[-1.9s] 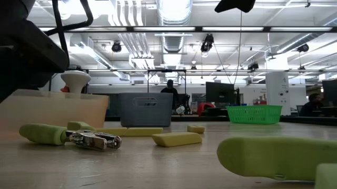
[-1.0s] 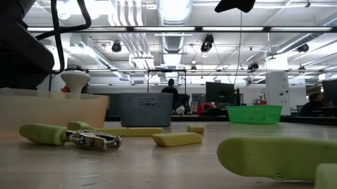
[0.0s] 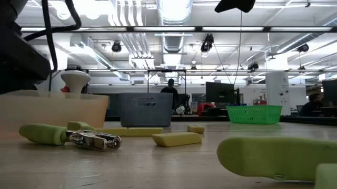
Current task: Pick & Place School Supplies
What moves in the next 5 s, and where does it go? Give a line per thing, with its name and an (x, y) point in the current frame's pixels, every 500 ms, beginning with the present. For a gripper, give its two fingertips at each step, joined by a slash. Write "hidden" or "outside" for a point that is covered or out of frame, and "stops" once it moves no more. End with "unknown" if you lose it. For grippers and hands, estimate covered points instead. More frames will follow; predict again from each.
yellow and green colored pencil box: hidden hidden hidden hidden hidden hidden (37, 71) (37, 59) (27, 54) (24, 71) (24, 83)
robot's left gripper: outside outside outside outside outside outside outside/(44, 77) (61, 50)/(87, 39) (45, 45)/(57, 49) (41, 57)/(50, 67) (38, 68)/(44, 81)

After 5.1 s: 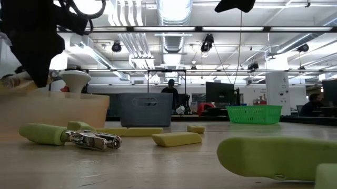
yellow and green colored pencil box: (24, 86) (24, 98) (23, 107) (23, 115) (25, 125) (27, 130) stops
robot's left gripper: (36, 71)/(43, 84) (35, 80)/(39, 94) (32, 89)/(36, 102) (27, 98)/(32, 108) (33, 99)/(38, 109) (38, 93)/(43, 103) (54, 60)/(64, 65) (85, 29)/(108, 18) (109, 7)/outside outside outside

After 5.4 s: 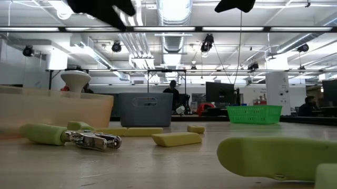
green-handled can opener: (68, 135) (68, 135) (68, 135) (68, 135) (68, 135) (68, 135) (68, 135) (68, 135) (68, 135) (66, 135) (60, 135)
robot's left gripper: (125, 31)/(132, 16) (96, 75)/(95, 63) (100, 60)/(88, 50) (127, 29)/(116, 19) (132, 25)/(110, 14) (134, 40)/(109, 37) (127, 78)/(103, 84) (110, 108)/(75, 120) (102, 131)/(65, 149) (89, 137)/(40, 146) (91, 138)/(46, 145)

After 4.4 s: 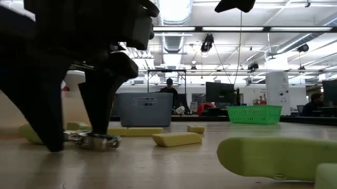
green-handled can opener: (67, 135) (60, 135) (59, 136) (58, 136) (56, 136) (56, 136) (55, 136) (56, 132) (58, 115) (87, 68) (121, 14)
robot's left gripper: (93, 136)/(47, 148) (90, 138)/(44, 145) (93, 138)/(51, 145) (95, 138)/(56, 147) (92, 141)/(58, 152) (92, 142)/(60, 152) (90, 143)/(71, 149) (90, 144)/(80, 148) (99, 130)/(91, 132) (122, 68)/(118, 64) outside

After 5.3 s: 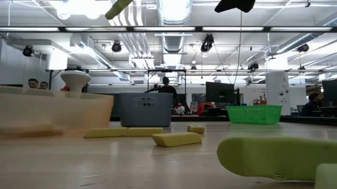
green-handled can opener: (124, 2) (134, 23) (139, 48) (142, 70) (141, 88) (142, 98) (142, 103) hidden hidden hidden hidden
robot's left gripper: outside (139, 16)/(143, 14) (148, 43)/(152, 41) (152, 72)/(157, 71) (149, 87)/(154, 87) (151, 94)/(156, 93) (150, 107)/(156, 105) (147, 121)/(154, 120) (147, 121)/(155, 120) (144, 121)/(155, 119) (143, 120)/(157, 119)

